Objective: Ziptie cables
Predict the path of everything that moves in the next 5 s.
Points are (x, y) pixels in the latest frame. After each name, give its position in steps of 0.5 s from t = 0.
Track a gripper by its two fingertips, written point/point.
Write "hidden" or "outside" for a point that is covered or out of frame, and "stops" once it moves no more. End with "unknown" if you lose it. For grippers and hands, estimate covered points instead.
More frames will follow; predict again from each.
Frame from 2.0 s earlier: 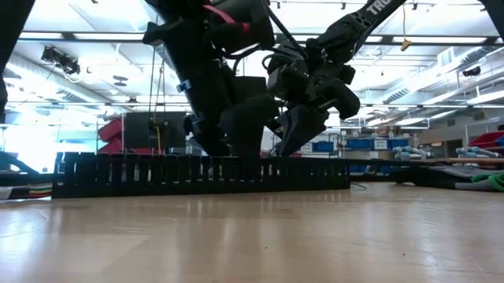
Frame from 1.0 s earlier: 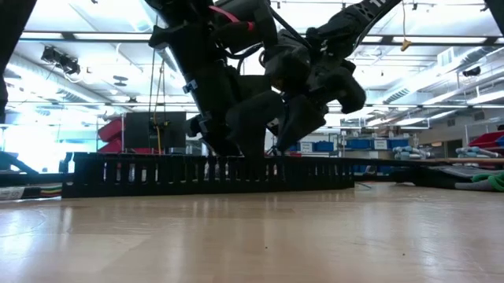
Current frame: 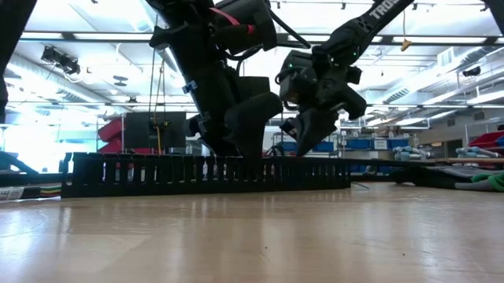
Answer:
black slotted cable duct: (206, 174) (199, 175) (199, 175) (197, 175) (194, 175) (189, 175) (174, 175) (175, 175) (177, 176) stops
multicolored cable bundle: (176, 185) (169, 186) (169, 186) (167, 186) (164, 187) (158, 188) (140, 190) (143, 191) (146, 192) stops
robot's left gripper: (240, 170)/(256, 173) (238, 171)/(255, 173) (239, 169)/(255, 172) (229, 163)/(250, 166) (212, 177)/(238, 178) (206, 180)/(231, 181) (219, 183)/(241, 182) (224, 179)/(246, 178) (204, 174)/(225, 172) (180, 182)/(201, 181) (184, 182)/(198, 181)
robot's right gripper: (297, 153)/(297, 153) (285, 167)/(285, 167) (290, 169)/(290, 169) (290, 169)/(290, 169) (285, 168)/(285, 168) (285, 168)/(285, 168) (270, 161)/(270, 162) stops

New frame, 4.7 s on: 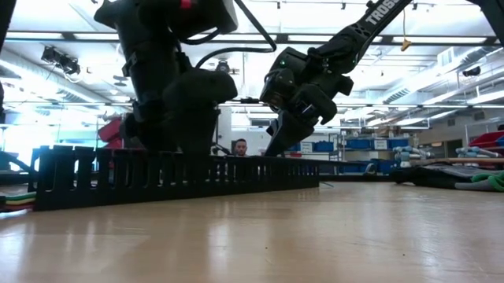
black slotted cable duct: (177, 176) (182, 175) (187, 175) (191, 175) (195, 175) (196, 175) (194, 175) (192, 175) stops
multicolored cable bundle: (146, 191) (152, 189) (158, 188) (161, 187) (163, 187) (163, 187) (161, 187) (159, 187) stops
robot's left gripper: (180, 182)/(201, 180) (184, 182)/(200, 180) (195, 179)/(212, 178) (201, 176)/(230, 174) (220, 166)/(247, 166) (227, 180)/(251, 181) (230, 181)/(249, 182) (227, 182)/(245, 183) (227, 182)/(244, 183) stops
robot's right gripper: (273, 164)/(272, 164) (267, 162)/(267, 162) (264, 161)/(264, 161) (266, 161)/(266, 161) (266, 161)/(266, 161) (267, 160)/(267, 160) (264, 157)/(264, 157) (254, 166)/(254, 166) (249, 151)/(249, 151) (257, 152)/(257, 152) (247, 148)/(247, 148)

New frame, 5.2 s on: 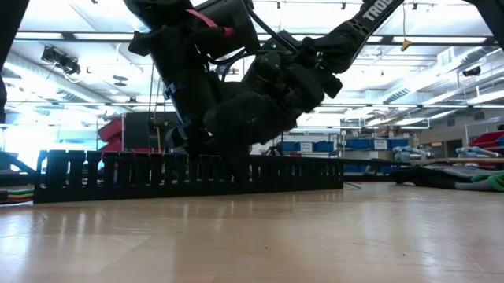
black slotted cable duct: (188, 175) (186, 175) (185, 175) (184, 175) (182, 175) (183, 175) (181, 175) (180, 175) (179, 175) (174, 175) (168, 175)
multicolored cable bundle: (156, 187) (154, 187) (152, 188) (151, 188) (149, 188) (150, 188) (148, 188) (147, 188) (147, 188) (141, 187) (134, 187)
robot's left gripper: (223, 184)/(240, 186) (221, 185)/(239, 186) (217, 187)/(234, 189) (221, 186)/(239, 187) (219, 187)/(237, 188) (218, 187)/(236, 188) (218, 187)/(236, 188) (219, 187)/(235, 188) (219, 187)/(237, 188) (214, 178)/(229, 181) (202, 156)/(212, 156)
robot's right gripper: (239, 145)/(239, 145) (261, 156)/(261, 156) (248, 171)/(248, 171) (249, 153)/(249, 153) (248, 143)/(248, 143) (273, 142)/(273, 142) (279, 165)/(279, 165) (271, 167)/(271, 167) (260, 168)/(260, 168) (255, 164)/(255, 164) (259, 166)/(259, 166)

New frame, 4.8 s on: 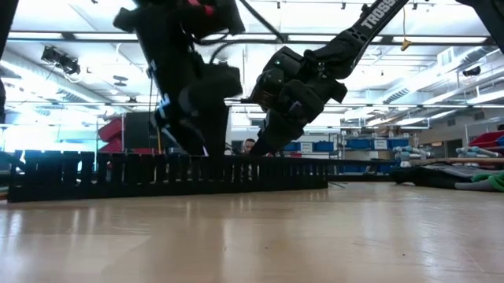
black slotted cable duct: (169, 175) (168, 175) (165, 175) (170, 175) (176, 175) (176, 175) (177, 175) (181, 175) (193, 175) (195, 175) (199, 175)
multicolored cable bundle: (135, 187) (134, 188) (131, 189) (140, 189) (148, 189) (149, 189) (150, 189) (156, 188) (170, 187) stops
robot's left gripper: (205, 163)/(219, 164) (177, 161)/(185, 162) (166, 183)/(177, 182) (171, 186)/(187, 185) (171, 191)/(191, 190) (172, 191)/(192, 190) (179, 189)/(200, 188) (183, 187)/(204, 185) (189, 185)/(210, 182) (191, 185)/(212, 182) (195, 184)/(213, 182)
robot's right gripper: (258, 166)/(258, 166) (260, 167)/(260, 167) (260, 166)/(260, 166) (255, 165)/(255, 165) (251, 153)/(251, 153) (275, 157)/(275, 157) (270, 170)/(270, 170) (259, 167)/(259, 167) (252, 132)/(252, 132) (274, 147)/(274, 147) (280, 147)/(280, 147)

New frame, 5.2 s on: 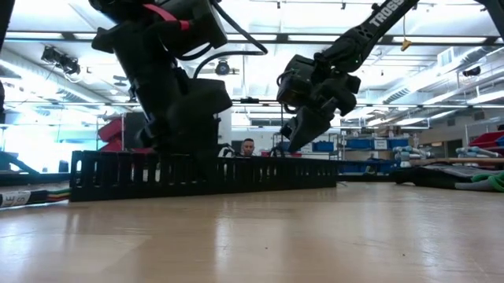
black slotted cable duct: (202, 175) (204, 175) (205, 175) (206, 175) (191, 175) (193, 175) (193, 175) (190, 175) stops
multicolored cable bundle: (175, 187) (176, 187) (177, 187) (177, 187) (161, 188) (165, 187) (166, 187) (163, 188) stops
robot's left gripper: (197, 183)/(212, 182) (198, 183)/(211, 183) (199, 183)/(212, 182) (200, 183)/(214, 182) (194, 185)/(212, 182) (191, 185)/(209, 183) (191, 186)/(208, 184) (191, 186)/(209, 183) (205, 169)/(229, 160) (210, 155)/(240, 143) (214, 167)/(246, 161)
robot's right gripper: (287, 149)/(287, 149) (307, 157)/(307, 157) (303, 154)/(303, 154) (301, 153)/(301, 153) (285, 165)/(285, 165) (285, 148)/(285, 148) (284, 156)/(284, 156) (278, 163)/(278, 163) (281, 165)/(281, 165) (281, 164)/(281, 164) (277, 163)/(277, 163)

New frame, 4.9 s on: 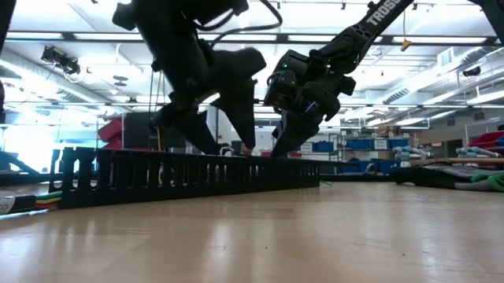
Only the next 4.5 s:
multicolored cable bundle: (161, 190) (158, 189) (150, 188) stops
robot's left gripper: (219, 160)/(251, 150) (203, 184)/(235, 185) (202, 185)/(230, 186) stops
robot's right gripper: (278, 163)/(278, 163) (277, 162)/(277, 162) (275, 161)/(275, 161) (272, 160)/(272, 160) (262, 153)/(262, 153) (258, 134)/(258, 134) (275, 155)/(275, 155) (284, 154)/(284, 154) (269, 162)/(269, 162) (255, 130)/(255, 130)

